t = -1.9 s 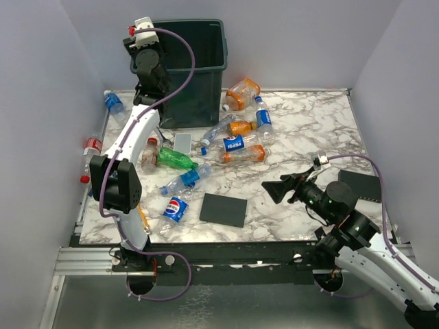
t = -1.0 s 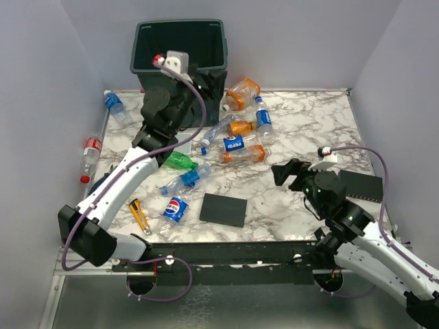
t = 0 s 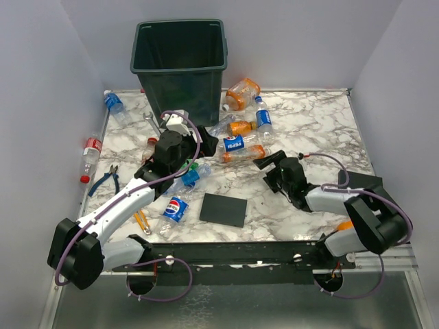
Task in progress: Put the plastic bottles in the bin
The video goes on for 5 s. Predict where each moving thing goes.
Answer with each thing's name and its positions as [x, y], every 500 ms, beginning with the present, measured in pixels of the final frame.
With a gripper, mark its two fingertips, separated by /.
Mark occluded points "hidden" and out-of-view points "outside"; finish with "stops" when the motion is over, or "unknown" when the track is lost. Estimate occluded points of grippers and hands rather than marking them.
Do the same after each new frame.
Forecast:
clear bottle with orange label: [244, 154] [244, 154] [241, 157] [261, 163] [265, 171] [260, 180] [261, 180] [261, 180] [259, 165] [237, 105] [198, 30]
robot's left gripper: [195, 140]/[217, 139] [196, 140]/[217, 139] [196, 140]/[217, 139] [197, 140]/[218, 139] [213, 135]/[231, 135] [250, 141]/[260, 145] [260, 148]/[266, 151] [262, 149]/[264, 151] [261, 144]/[265, 145] [237, 82]/[244, 85] outside
robot's right gripper: [255, 160]/[264, 176] [245, 145]/[250, 162] [244, 156]/[246, 164] [265, 166]/[266, 167] [266, 175]/[267, 175] [262, 180]/[263, 180] [262, 180]/[263, 180] [262, 180]/[263, 180] [257, 181]/[271, 169] [266, 169]/[281, 159] [273, 172]/[289, 167]

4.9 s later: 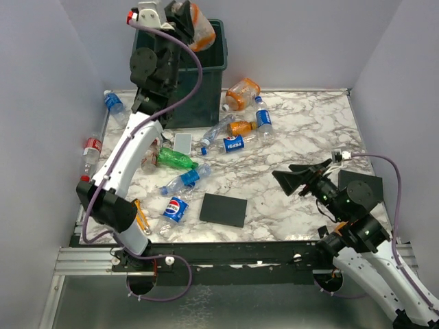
clear bottle with orange label: [196, 27] [206, 45] hidden hidden hidden hidden hidden hidden hidden hidden hidden
water bottle with blue label: [263, 119] [263, 119] [263, 119] [263, 119] [263, 119] [263, 119] [263, 119] [263, 119] [264, 119] [272, 118] [285, 123]
robot's left gripper: [177, 1]/[187, 1] [191, 22]/[198, 21] [181, 21]/[209, 17] [213, 34]/[245, 41] [211, 138]/[235, 145] [200, 142]/[224, 146] [200, 144]/[225, 148] [200, 144]/[225, 149] [201, 144]/[225, 149] [201, 145]/[225, 149] [206, 145]/[230, 147]
robot's right gripper: [274, 170]/[289, 165] [276, 172]/[293, 170] [279, 170]/[297, 170] [290, 161]/[311, 165] [282, 162]/[305, 170] [290, 151]/[309, 164] [266, 122]/[284, 130] [259, 121]/[277, 125] [260, 130]/[274, 133] [267, 138]/[276, 140] [282, 143]/[291, 141]

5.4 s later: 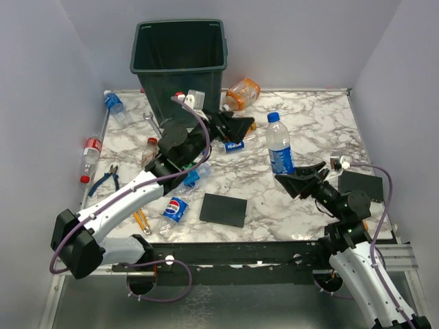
water bottle with blue label: [280, 153] [281, 158] [277, 158] [278, 160] [248, 100] [167, 33] [168, 47] [175, 52] hidden [204, 73] [204, 73]
robot's left gripper: [234, 113]/[253, 118] [266, 116]/[276, 124] [274, 119]/[279, 126] [279, 124]/[282, 127] [239, 67]/[247, 72] [147, 5]/[159, 4] [147, 18]/[157, 16] [165, 26]/[173, 25] [194, 43]/[202, 44] [192, 35]/[216, 38] [217, 106]/[241, 117]
robot's right gripper: [278, 173]/[284, 166] [278, 178]/[281, 171] [275, 179]/[278, 172] [272, 180]/[279, 167] [283, 158]/[295, 151] [282, 164]/[294, 165] [283, 163]/[296, 164] [281, 163]/[295, 165] [278, 163]/[292, 166] [279, 158]/[294, 161] [267, 158]/[283, 167]

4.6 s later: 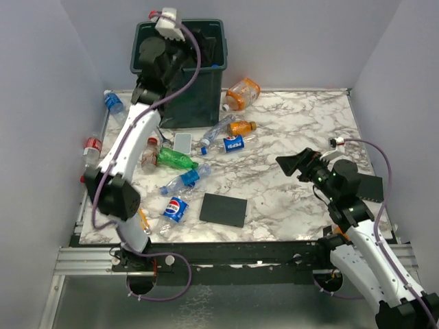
Pepsi bottle with blue cap: [230, 144] [230, 144] [230, 144] [230, 144] [229, 147] [229, 150] [230, 153] [230, 154] [230, 153] [230, 154] [234, 154]
clear crumpled bottle with white cap: [218, 130] [218, 130] [218, 130] [218, 130] [219, 130] [219, 130] [220, 131] [223, 129] [225, 127] stops
robot's left gripper: [189, 36]/[214, 39] [211, 124]/[235, 133] [188, 143]/[212, 146] [190, 146]/[214, 149] [193, 150]/[217, 153] [197, 153]/[220, 156] [202, 157]/[224, 159] [203, 157]/[225, 160] [203, 157]/[225, 160] [203, 156]/[225, 159] [200, 153]/[223, 155]
robot's right gripper: [278, 157]/[294, 161] [264, 157]/[279, 167] [251, 126]/[268, 131] [243, 134]/[260, 128] [235, 137]/[249, 130] [237, 156]/[252, 150] [237, 155]/[253, 146] [237, 161]/[253, 148] [238, 169]/[253, 158] [238, 173]/[251, 164] [242, 175]/[253, 167]

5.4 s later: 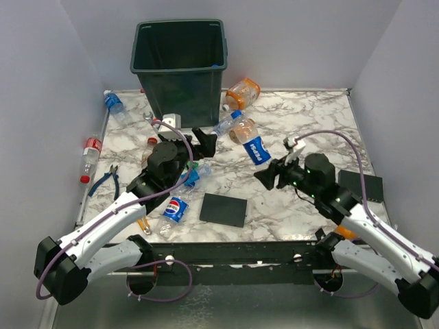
Pepsi bottle with blue cap: [252, 143] [261, 141] [263, 142] [258, 141] [253, 132] [234, 106] [174, 46] [160, 39] [168, 62] hidden hidden
robot's left gripper: [193, 136]/[216, 135] [231, 107]/[245, 111] [250, 106]/[259, 112] [254, 107]/[260, 110] [256, 107]/[260, 109] [224, 67]/[232, 70] [133, 5]/[143, 2] [142, 15]/[151, 13] [137, 29]/[163, 22] [178, 24]/[211, 23] [196, 129]/[219, 131]
robot's right gripper: [256, 172]/[268, 165] [260, 172]/[269, 165] [253, 172]/[261, 165] [251, 174]/[259, 166] [248, 175]/[260, 162] [266, 161]/[281, 151] [273, 161]/[290, 156] [270, 166]/[287, 163] [267, 167]/[286, 164] [264, 161]/[284, 160] [257, 151]/[277, 157]

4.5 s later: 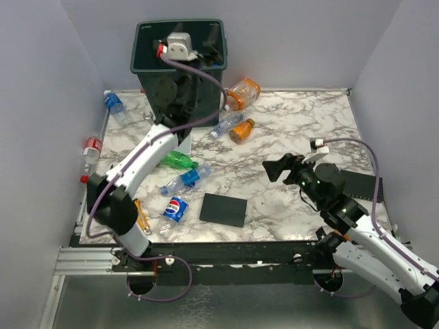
small orange juice bottle: [241, 131] [241, 131] [242, 131] [242, 132] [241, 130] [241, 130] [256, 147] [263, 161] [261, 167] stops
robot's left gripper: [176, 23]/[209, 22] [196, 127]/[220, 130] [191, 137]/[214, 139] [190, 138]/[213, 139] [190, 138]/[213, 140] [190, 139]/[213, 141] [194, 139]/[216, 140] [230, 125]/[246, 130] [255, 136]/[268, 146] [257, 145]/[272, 154] [264, 149]/[271, 154]
robot's right gripper: [264, 161]/[284, 160] [257, 152]/[277, 158] [243, 124]/[258, 135] [239, 126]/[253, 139] [236, 125]/[247, 137] [236, 128]/[244, 136] [256, 148]/[266, 150] [263, 169]/[272, 161] [260, 175]/[268, 167] stops

